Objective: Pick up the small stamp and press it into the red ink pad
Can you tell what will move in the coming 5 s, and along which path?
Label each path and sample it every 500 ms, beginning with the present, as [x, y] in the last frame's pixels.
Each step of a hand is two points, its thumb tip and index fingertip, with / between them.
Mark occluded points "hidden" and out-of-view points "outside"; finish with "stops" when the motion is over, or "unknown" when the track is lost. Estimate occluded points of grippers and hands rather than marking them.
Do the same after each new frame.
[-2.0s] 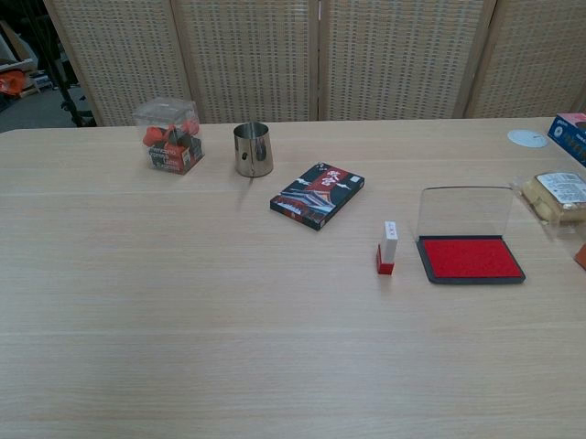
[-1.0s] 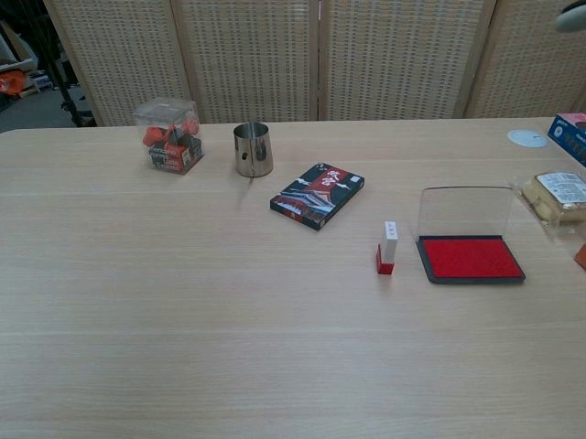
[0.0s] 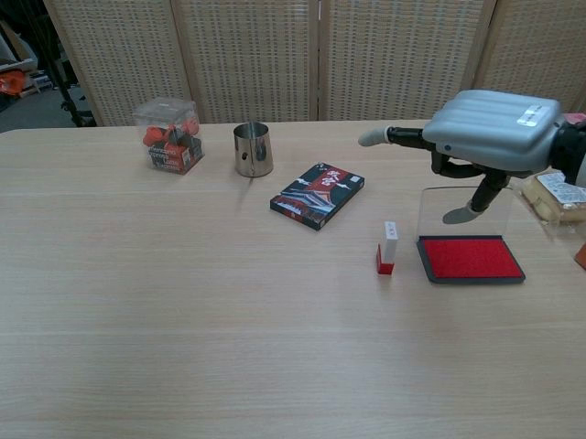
small white and red stamp: [387, 249] [387, 249] [387, 249] [387, 249] [377, 248] [366, 249] stops
silver robot hand: [445, 219]/[360, 142] [437, 239]/[357, 166] [418, 248]/[346, 176] [398, 241]/[331, 166] [382, 244]/[320, 169] [366, 249]/[310, 171] [386, 258]/[337, 204] [374, 249]/[343, 215] [365, 241]/[347, 222] [363, 242]/[348, 228] [370, 242]/[356, 230]

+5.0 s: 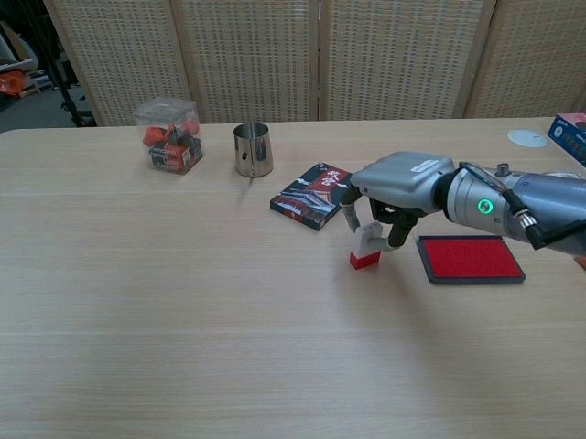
small white and red stamp: [366, 246] [366, 241] [427, 197] [470, 221] [464, 236] [465, 243] [463, 244] [466, 241] [472, 219] [518, 269] [527, 284]
silver robot hand: [370, 242]/[356, 230] [372, 238]/[363, 228] [435, 192]/[425, 181] [479, 217]/[468, 207] [471, 232]/[461, 221] [472, 240]/[461, 230] [468, 242]/[458, 232] [472, 239]/[462, 229] [481, 216]/[470, 205] [529, 267]/[516, 257] [538, 284]/[526, 273]

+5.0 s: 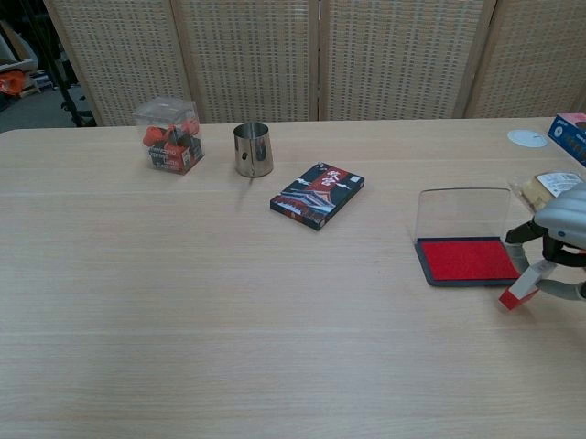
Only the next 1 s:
silver robot hand: [538, 284]/[526, 273] [544, 290]/[531, 280] [547, 294]/[535, 283]

